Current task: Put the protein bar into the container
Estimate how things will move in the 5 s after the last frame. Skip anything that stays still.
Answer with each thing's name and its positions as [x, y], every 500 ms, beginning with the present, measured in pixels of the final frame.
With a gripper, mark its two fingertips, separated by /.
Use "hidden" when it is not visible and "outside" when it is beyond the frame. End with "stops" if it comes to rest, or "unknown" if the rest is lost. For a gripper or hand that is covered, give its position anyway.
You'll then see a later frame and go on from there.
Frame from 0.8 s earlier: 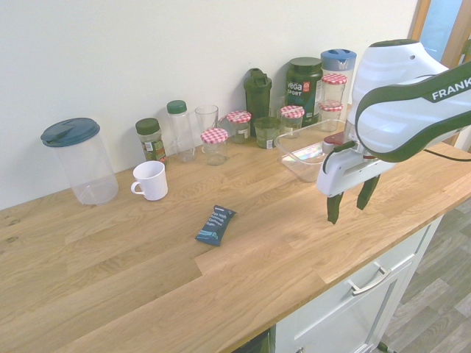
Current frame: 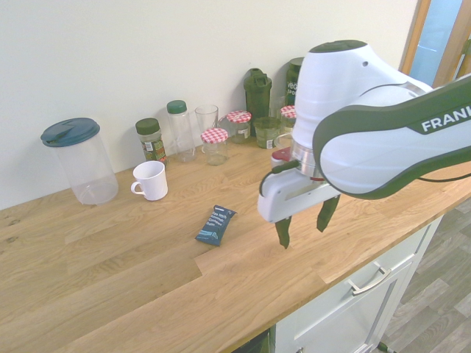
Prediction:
blue protein bar: [216, 225] [216, 225] [216, 225] [216, 225] [216, 225] [216, 225] [216, 224] [216, 222] [216, 214] [216, 207] [237, 191]
robot gripper: [286, 248]/[321, 232] [221, 248]/[264, 241] [206, 238]/[248, 234] [196, 228]/[234, 226] [189, 224]/[226, 225] [188, 227]/[224, 228] [192, 227]/[224, 228] [196, 223]/[224, 225] [201, 215]/[223, 217] [207, 208]/[222, 209] [230, 191]/[243, 192]

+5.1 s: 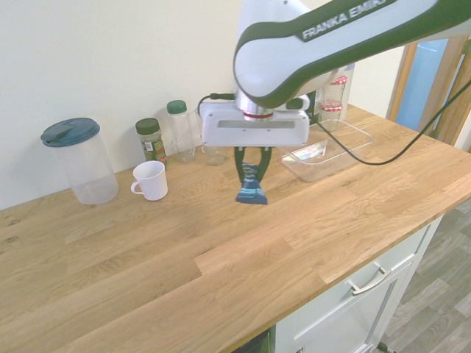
blue protein bar: [251, 183] [327, 152] [355, 131] [346, 131] [337, 130] [336, 134] [337, 139] [337, 144] [333, 137] [329, 142] [330, 143]
robot gripper: [244, 184]/[257, 184] [319, 152]/[332, 151] [347, 131]/[358, 131] [338, 131]/[349, 131] [329, 130]/[340, 130] [329, 135]/[340, 134] [329, 140]/[341, 139] [330, 145]/[341, 143] [325, 137]/[336, 137] [322, 143]/[333, 141] [323, 143]/[333, 141]

